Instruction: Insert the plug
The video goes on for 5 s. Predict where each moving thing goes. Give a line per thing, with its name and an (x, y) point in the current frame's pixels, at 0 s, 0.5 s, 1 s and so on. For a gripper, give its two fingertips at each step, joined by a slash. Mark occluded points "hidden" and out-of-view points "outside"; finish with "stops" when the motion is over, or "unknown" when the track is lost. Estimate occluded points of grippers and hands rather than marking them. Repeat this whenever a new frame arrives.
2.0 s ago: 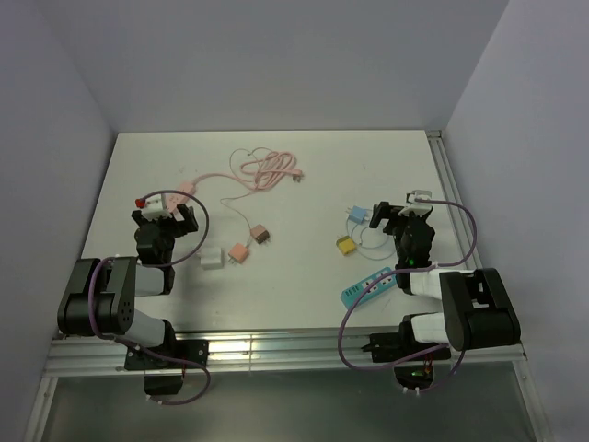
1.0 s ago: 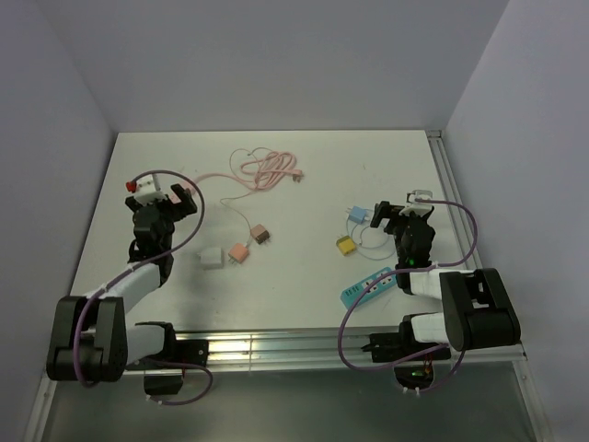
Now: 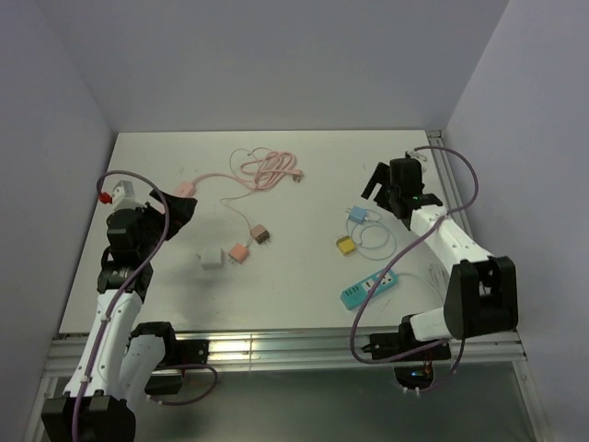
light blue charger plug: (357, 215) (357, 215) hidden hidden hidden hidden (307, 252) (299, 261) (296, 261) (296, 258) (295, 254)
robot's left gripper: (176, 216)/(194, 200) (202, 232)/(218, 220) (198, 240)/(216, 227) (201, 240)/(218, 227) (203, 240)/(219, 228) (243, 239)/(253, 235) (274, 239)/(283, 235) (283, 242)/(293, 234) (284, 249)/(295, 241) (289, 255)/(298, 249) (292, 259)/(296, 256)
robot's right gripper: (367, 192)/(393, 204) (347, 206)/(361, 220) (342, 209)/(362, 222) (348, 216)/(367, 225) (354, 213)/(367, 218) (337, 208)/(352, 209) (307, 260)/(318, 252) (298, 270)/(308, 261) (296, 268)/(305, 257) (294, 267)/(303, 256) (291, 264)/(302, 253)

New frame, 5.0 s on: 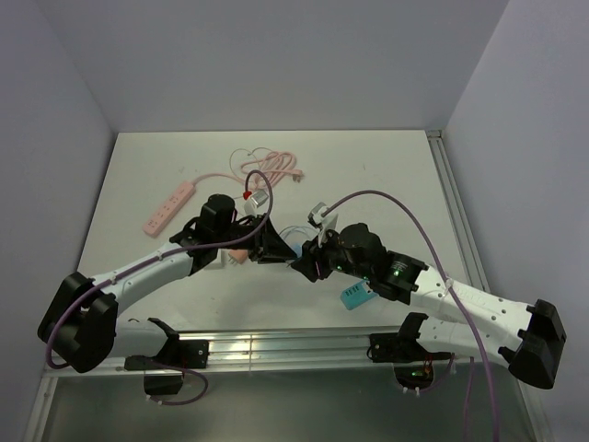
light blue charger plug: (295, 254) (292, 252) (279, 236) (273, 233) (274, 235) (276, 237) (292, 205) hidden hidden (384, 231) (384, 237)
robot's left gripper: (292, 259)/(296, 256) (290, 259)/(294, 257) (276, 237)/(280, 240) (268, 231)/(273, 238) (273, 232)/(277, 240) (275, 237)/(279, 244) (259, 223)/(280, 243) (255, 226)/(276, 238) (304, 264)/(323, 283) (330, 290)/(348, 317) (349, 282)/(364, 304)
robot's right gripper: (291, 264)/(302, 253) (288, 266)/(308, 252) (300, 240)/(325, 242) (275, 214)/(297, 221) (272, 234)/(293, 238) (269, 236)/(286, 239) (279, 209)/(295, 209) (366, 183)/(385, 181) (390, 218)/(408, 223) (382, 227)/(398, 234) (383, 233)/(399, 239)

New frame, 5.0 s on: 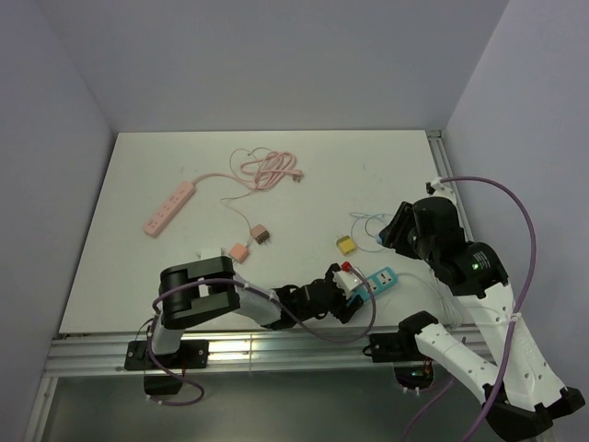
light blue charger plug: (384, 238) (374, 248) (362, 254) (346, 253) (337, 256) (329, 259) (325, 259) (321, 258) (314, 259) hidden hidden
yellow charger plug: (346, 245) (345, 244) (344, 242) (341, 239) hidden hidden hidden hidden hidden (339, 238) (332, 238)
teal power strip: (369, 287) (354, 275) (340, 266) (328, 267) (321, 272) (315, 277) (312, 278) (308, 276) (303, 273) (292, 271) (280, 269)
robot's left gripper: (349, 282)/(363, 303) (346, 284)/(355, 296) (311, 274)/(321, 284) (305, 273)/(316, 283) (301, 280)/(311, 290) (295, 283)/(304, 292) (292, 282)/(301, 291) (286, 278)/(296, 287) (281, 278)/(291, 287) (272, 274)/(282, 283) (260, 270)/(272, 279)
robot's right gripper: (382, 233)/(399, 239) (374, 240)/(391, 245) (352, 257)/(368, 257) (338, 246)/(353, 242) (327, 254)/(340, 247) (322, 259)/(335, 252) (319, 257)/(332, 250) (318, 258)/(331, 251) (310, 260)/(324, 254) (301, 263)/(315, 257) (288, 262)/(303, 257)

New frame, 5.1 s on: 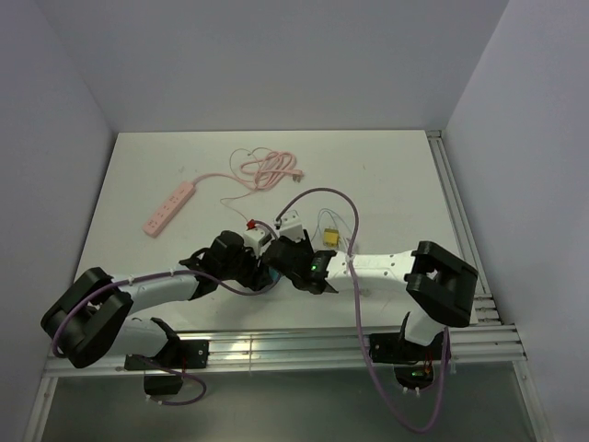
light blue charger plug: hidden (288, 246) (292, 245) (295, 240) (297, 243) stops
yellow charger plug: (330, 238) (325, 234) (324, 233) (324, 231) (324, 231) (324, 231) (324, 231) (324, 231) (327, 228) (330, 228) (311, 263)
teal power strip: (278, 268) (277, 263) (281, 264) (283, 262) (287, 264) stops
robot's left gripper: (260, 270)/(272, 278) (258, 269)/(270, 276) (262, 267)/(274, 274) (266, 264)/(278, 270) (270, 271)/(283, 277) (271, 272)/(285, 277) (273, 272)/(287, 276) (273, 272)/(287, 276) (273, 272)/(287, 276) (268, 273)/(293, 282) (278, 268)/(293, 281)
robot's right gripper: (288, 263)/(303, 257) (282, 257)/(297, 254) (277, 285)/(301, 280) (320, 282)/(350, 285) (333, 234)/(347, 236) (325, 231)/(344, 233) (322, 222)/(335, 223) (317, 229)/(334, 231) (319, 230)/(334, 232) (332, 209)/(347, 211) (312, 266)/(323, 258)

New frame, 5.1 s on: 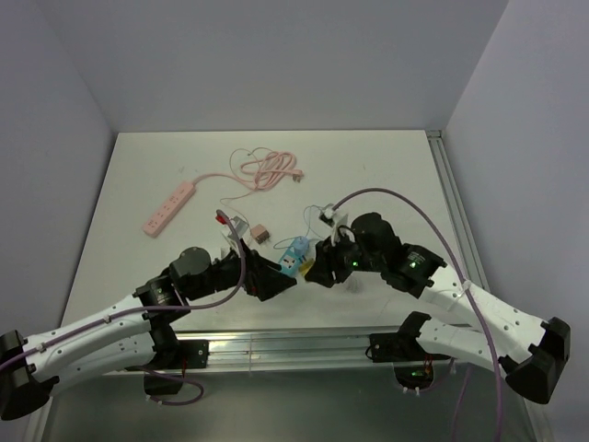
yellow charger plug: (308, 268) (299, 283) (297, 284) (297, 279) (291, 263) (290, 257) (293, 254) (298, 253) (302, 253) (306, 253) (301, 256)
robot's left gripper: (280, 266)/(295, 279) (284, 276)/(299, 282) (289, 281)/(302, 280) (296, 280)/(298, 279) (285, 256)/(286, 255) (286, 254)/(285, 252) (285, 251)/(283, 249) (256, 249)/(269, 247) (253, 273)/(281, 276) (252, 274)/(277, 280) (260, 272)/(282, 279)
robot's right gripper: (306, 275)/(316, 266) (296, 289)/(303, 277) (292, 296)/(299, 283) (291, 291)/(314, 270) (300, 263)/(319, 267) (295, 253)/(303, 256) (290, 251)/(291, 252) (306, 248)/(313, 251) (305, 232)/(314, 236) (305, 249)/(314, 252) (295, 258)/(304, 261)

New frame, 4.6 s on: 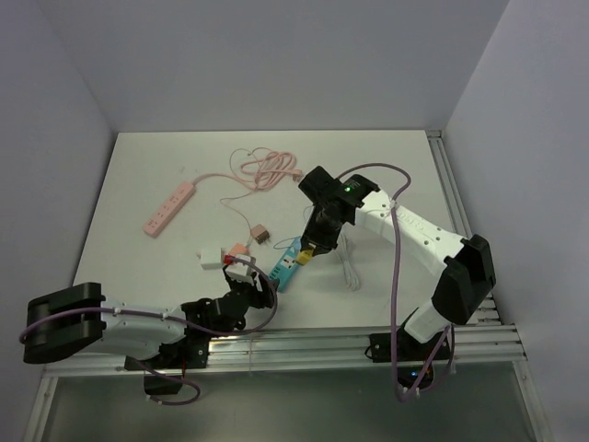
yellow charger plug: (305, 255) (300, 257) (295, 259) (291, 260) (290, 260) (291, 260) (291, 262) (290, 262) (290, 262) (285, 262) (274, 263)
teal power strip: (289, 264) (289, 264) (289, 264) (289, 264) (289, 264) (289, 264) (289, 264) (289, 264) (289, 264) (284, 264) (273, 266)
robot's left gripper: (257, 272)/(279, 278) (261, 274)/(282, 280) (255, 275)/(276, 278) (247, 274)/(267, 275) (244, 274)/(263, 275) (243, 275)/(263, 276) (243, 273)/(262, 274) (242, 274)/(261, 275) (241, 274)/(260, 274) (239, 275)/(258, 276) (236, 274)/(254, 274)
robot's right gripper: (304, 250)/(313, 254) (298, 258)/(306, 261) (296, 254)/(304, 257) (289, 255)/(297, 258) (289, 255)/(298, 258) (293, 255)/(301, 258) (292, 257)/(300, 260) (291, 260)/(300, 263) (291, 261)/(300, 264) (291, 263)/(300, 266) (270, 261)/(300, 265)

